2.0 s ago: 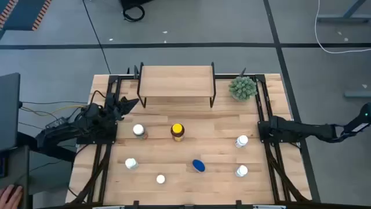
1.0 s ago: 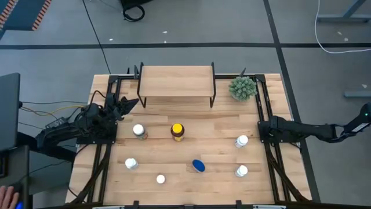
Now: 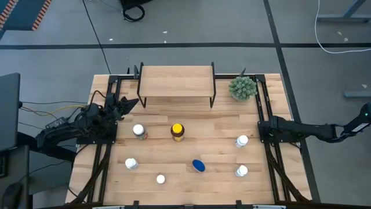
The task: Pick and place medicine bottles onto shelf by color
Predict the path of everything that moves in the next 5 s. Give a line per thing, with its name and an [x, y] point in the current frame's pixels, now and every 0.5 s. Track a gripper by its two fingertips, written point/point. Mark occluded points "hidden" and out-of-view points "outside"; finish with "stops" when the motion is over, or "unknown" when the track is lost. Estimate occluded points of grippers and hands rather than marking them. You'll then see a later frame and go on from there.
robot's left gripper: [139, 99]/[139, 100] [139, 99]/[139, 100] [139, 99]/[138, 100] [140, 102]/[140, 103] [142, 109]/[142, 110] [142, 112]/[142, 113] [142, 112]/[142, 113] [142, 112]/[142, 113] [142, 111]/[142, 113] [142, 107]/[141, 109] [142, 107]/[141, 109]
robot's right gripper: outside outside outside outside outside [289, 82]/[289, 81] [232, 92]/[232, 92] [204, 106]/[204, 103] [185, 127]/[184, 115] [177, 136]/[176, 123] [176, 138]/[175, 125]

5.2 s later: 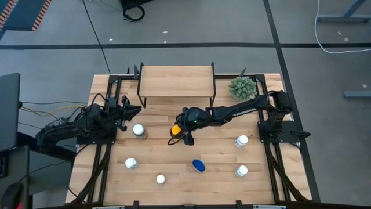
brown bottle with yellow cap: [177, 133] [178, 127] [179, 120] [185, 105] [194, 84] [204, 63] stops
robot's right gripper: [175, 137]/[174, 125] [175, 135]/[175, 127] [175, 130]/[176, 121] [188, 95]/[190, 86] [202, 67]/[208, 60] [203, 59]/[208, 53] [200, 57]/[205, 51] [201, 55]/[207, 50] [201, 58]/[207, 54] [199, 58]/[206, 52] [200, 53]/[208, 46]

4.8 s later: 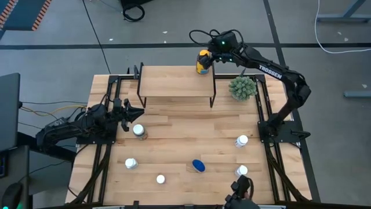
white container with blue lid: [198, 166] [198, 166] [198, 166] [198, 166] [198, 166] [198, 166] [198, 166] [198, 167] [199, 166] [200, 163] [200, 155]
robot's left gripper: [144, 110]/[144, 112] [144, 110]/[144, 112] [144, 110]/[144, 112] [144, 110]/[144, 112] [145, 113]/[144, 115] [145, 116]/[145, 118] stops
robot's right gripper: [199, 57]/[207, 51] [203, 64]/[210, 55] [200, 102]/[203, 91] [196, 133]/[198, 121] [199, 149]/[200, 136] [196, 160]/[196, 147] [196, 165]/[197, 152] [196, 168]/[198, 156] [198, 171]/[200, 159] [200, 169]/[201, 157] [200, 166]/[201, 158]

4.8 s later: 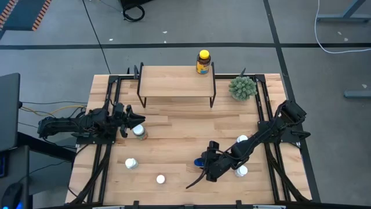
white container with blue lid: [200, 163] [201, 143] [201, 122] [202, 109] [202, 96] [202, 83] stops
robot's left gripper: [146, 118]/[145, 120] [146, 118]/[145, 120] [146, 118]/[145, 120] [146, 118]/[146, 120] [146, 118]/[146, 120] [146, 118]/[146, 120] [146, 118]/[146, 120] [145, 116]/[144, 119] [142, 110]/[143, 116] [139, 122]/[141, 131] [138, 123]/[141, 135]
robot's right gripper: [200, 168]/[201, 156] [200, 165]/[201, 157] [200, 124]/[201, 117] [201, 87]/[203, 80] [201, 84]/[204, 78] [200, 86]/[204, 79] [201, 84]/[205, 74] [200, 102]/[203, 91] [201, 117]/[203, 104] [202, 125]/[203, 113] [201, 126]/[202, 114]

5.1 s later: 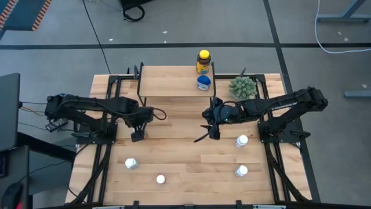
clear bottle with white cap: [140, 132] [139, 131] [140, 127] [158, 100] [172, 92] [173, 87] [172, 83] [167, 76] [165, 72] [158, 80] [151, 85]
robot's left gripper: [138, 122]/[141, 135] [137, 124]/[140, 136] [138, 124]/[140, 131] [150, 92]/[152, 101] [168, 84]/[169, 93] [168, 79]/[170, 88] [168, 77]/[168, 86] [158, 67]/[163, 75] [156, 67]/[162, 73] [149, 78]/[153, 85] [142, 79]/[147, 87]

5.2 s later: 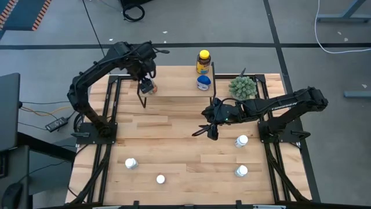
clear bottle with white cap: [150, 86] [148, 87] [148, 86] [148, 82] [148, 79] stops
robot's left gripper: [143, 79]/[148, 87] [142, 78]/[147, 86] [140, 75]/[146, 85] [141, 72]/[147, 80] [150, 71]/[152, 75] [151, 66]/[153, 70] [155, 76]/[156, 78] [142, 78]/[144, 81] [128, 62]/[135, 66] [128, 63]/[133, 65] [139, 68]/[140, 69]
robot's right gripper: [199, 126]/[201, 115] [199, 126]/[201, 115] [199, 126]/[201, 115] [199, 126]/[201, 115] [199, 126]/[201, 115] [195, 125]/[197, 113] [187, 119]/[189, 106] [172, 104]/[176, 92] [165, 99]/[170, 87] [169, 103]/[173, 91] [169, 102]/[172, 90]

